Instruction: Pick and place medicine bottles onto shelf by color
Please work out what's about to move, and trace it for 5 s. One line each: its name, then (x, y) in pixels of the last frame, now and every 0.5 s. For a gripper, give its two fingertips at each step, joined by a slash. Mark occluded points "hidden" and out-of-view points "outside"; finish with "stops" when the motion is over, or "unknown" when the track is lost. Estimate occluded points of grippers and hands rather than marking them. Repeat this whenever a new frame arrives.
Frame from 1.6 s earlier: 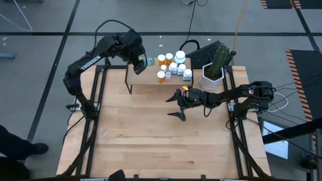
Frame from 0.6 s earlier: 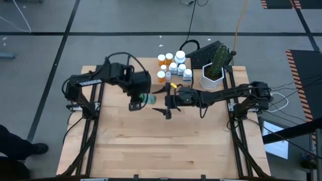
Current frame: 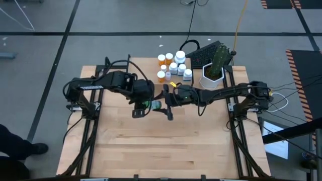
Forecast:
green-capped medicine bottle: (152, 105) (162, 105) (171, 105) (175, 105) (175, 104) (174, 103) (174, 102) (173, 99) (170, 93) (161, 81) (150, 69)
robot's left gripper: (146, 100)/(146, 108) (160, 99)/(160, 110) (177, 95)/(177, 109) (176, 94)/(179, 108) (171, 94)/(172, 108) (173, 94)/(173, 109) (175, 96)/(175, 108) (175, 93)/(175, 102) (173, 88)/(175, 96) (162, 75)/(165, 83) (150, 59)/(154, 65)
robot's right gripper: (152, 109)/(152, 99) (160, 108)/(159, 100) (173, 109)/(172, 100) (175, 111)/(173, 102) (173, 110)/(173, 101) (173, 108)/(172, 99) (173, 108)/(172, 99) (172, 105)/(172, 96) (168, 102)/(171, 89) stops

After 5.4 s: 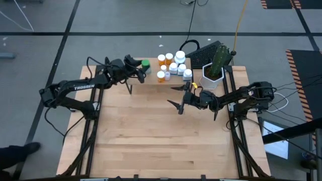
robot's left gripper: (146, 61)/(150, 66) (149, 64)/(153, 69) (148, 63)/(154, 71) (141, 68)/(145, 79) (136, 88)/(137, 95) (133, 97)/(134, 100) (132, 100)/(132, 102) (130, 101)/(130, 103) stops
robot's right gripper: (167, 99)/(170, 88) (167, 99)/(170, 88) (167, 100)/(170, 89) (170, 103)/(172, 92) (191, 102)/(191, 101) (200, 107)/(200, 107) (202, 107)/(202, 107) (205, 106)/(205, 106) (203, 107)/(203, 107) stops

